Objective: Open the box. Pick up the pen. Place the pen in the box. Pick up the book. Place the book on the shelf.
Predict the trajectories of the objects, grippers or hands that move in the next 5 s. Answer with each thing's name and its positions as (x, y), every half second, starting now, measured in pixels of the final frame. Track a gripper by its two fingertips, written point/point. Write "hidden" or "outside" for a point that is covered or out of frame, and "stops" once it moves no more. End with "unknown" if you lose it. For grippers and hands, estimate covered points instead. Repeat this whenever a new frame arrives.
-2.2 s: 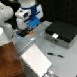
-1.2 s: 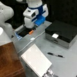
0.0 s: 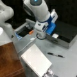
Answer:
gripper: (48, 34)/(53, 26) (49, 35)/(54, 27) (50, 36)/(55, 27) (51, 38)/(55, 29) (52, 39)/(56, 30) (53, 40)/(57, 31) (54, 40)/(58, 31) (54, 40)/(58, 31) (55, 37)/(57, 33) (56, 35)/(56, 35) (56, 35)/(57, 34)

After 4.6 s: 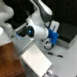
black and silver hinged box: (62, 34) (62, 34) (62, 33) (62, 33) (62, 31) (63, 30) (63, 29) (63, 28) (64, 28) (64, 27) (64, 27)
gripper: (56, 35)/(56, 34) (56, 35)/(57, 34) (57, 33)/(57, 32) (58, 29)/(58, 28) (62, 23)/(62, 22) (66, 13)/(66, 12) (67, 11)/(67, 11) (67, 9)/(67, 8) (67, 7)/(67, 7) (67, 8)/(70, 1) (66, 10)/(71, 0)

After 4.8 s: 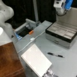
gripper: (66, 9)/outside (67, 10)/(71, 1) (66, 9)/(70, 1) (66, 9)/(69, 0) (62, 10)/(66, 1) (58, 13)/(62, 4) (53, 18)/(58, 11) (50, 25)/(54, 18) (48, 31)/(51, 24) (49, 35)/(49, 28) (49, 38)/(48, 30)

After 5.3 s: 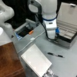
gripper: (50, 39)/(48, 32) (52, 43)/(49, 35) (54, 48)/(51, 40) (55, 53)/(52, 45) (56, 55)/(53, 47) (56, 56)/(53, 48) (56, 58)/(54, 50) (56, 58)/(54, 50) (56, 59)/(54, 51) (56, 60)/(54, 52) (56, 58)/(54, 53)

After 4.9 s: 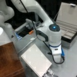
black pen: (56, 55) (55, 55) (55, 55) (54, 51) (52, 46) (51, 40) (54, 34) (58, 29) (60, 27) (61, 26) (62, 27)
gripper: (56, 59)/(54, 52) (55, 56)/(55, 55) (55, 56)/(55, 55) (54, 52)/(54, 51) (52, 47)/(52, 46) (50, 40)/(50, 39) (52, 35)/(53, 34) (57, 29)/(57, 28) (59, 28)/(60, 27) (60, 27)/(61, 26) (61, 27)/(61, 27)

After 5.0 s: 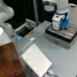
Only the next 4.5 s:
black pen: (62, 27) (61, 29) stops
gripper: (61, 27)/(61, 27) (61, 28)/(62, 27) (59, 30)/(63, 25) (58, 30)/(62, 24) (54, 31)/(59, 25) (51, 33)/(55, 28) (48, 34)/(51, 31) (46, 35)/(48, 33) (45, 38)/(46, 38) (42, 41)/(42, 42)

